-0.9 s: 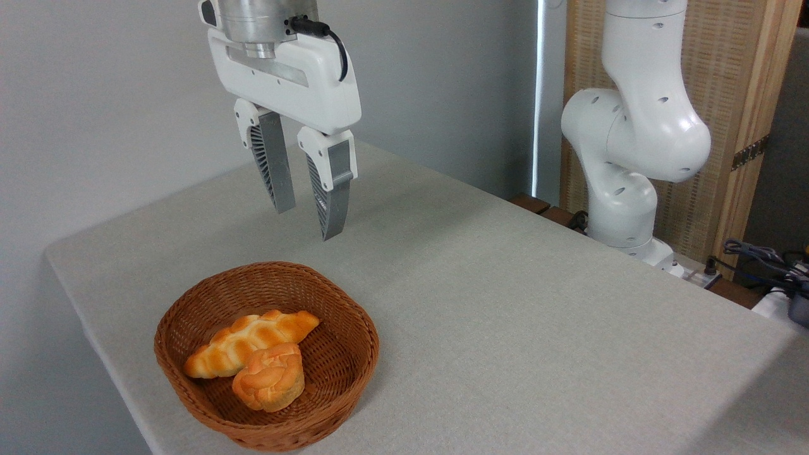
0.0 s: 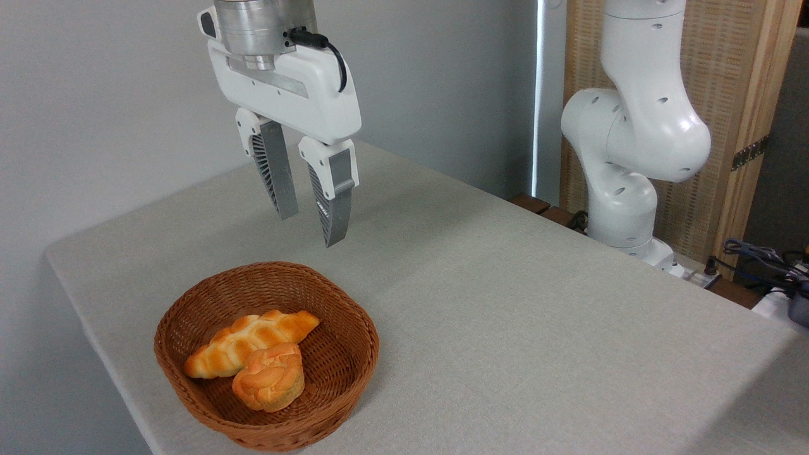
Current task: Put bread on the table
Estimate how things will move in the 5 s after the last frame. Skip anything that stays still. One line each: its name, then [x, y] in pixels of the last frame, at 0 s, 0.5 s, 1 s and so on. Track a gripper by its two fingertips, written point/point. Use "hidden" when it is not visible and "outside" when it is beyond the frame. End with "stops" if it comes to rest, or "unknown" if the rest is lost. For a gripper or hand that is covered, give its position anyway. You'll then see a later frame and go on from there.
round golden bread bun: [268, 377] [268, 377] [268, 377] [267, 377] [267, 377] [268, 378] [268, 379] [268, 379] [268, 365] [267, 340] [267, 316]
white gripper with gray fingers: [289, 216]/[335, 243] [264, 248]/[304, 278] [250, 286]/[289, 318] [254, 331]/[298, 364] [253, 352]/[299, 388] [246, 348]/[292, 384] [248, 353]/[291, 388] [250, 358]/[291, 392] [251, 347]/[288, 376] [253, 324]/[285, 348] [254, 302]/[281, 320]

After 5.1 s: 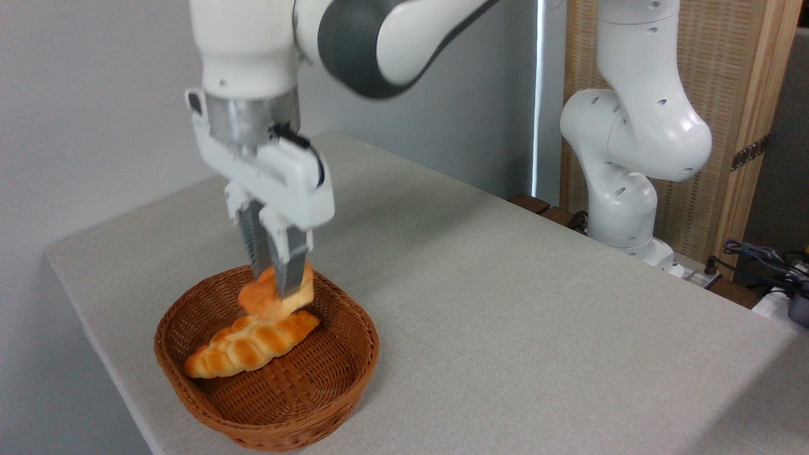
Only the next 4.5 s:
round golden bread bun: [277, 291] [338, 227] [387, 235] [383, 266] [387, 281] [396, 287] stops
white gripper with gray fingers: [263, 277]/[289, 294] [325, 215]/[347, 233] [376, 224]/[396, 241] [371, 252]/[393, 273] [369, 249]/[396, 279] [357, 231]/[386, 263] [326, 201]/[361, 232] [294, 190]/[336, 219] [291, 188]/[335, 215] [296, 196]/[339, 224]

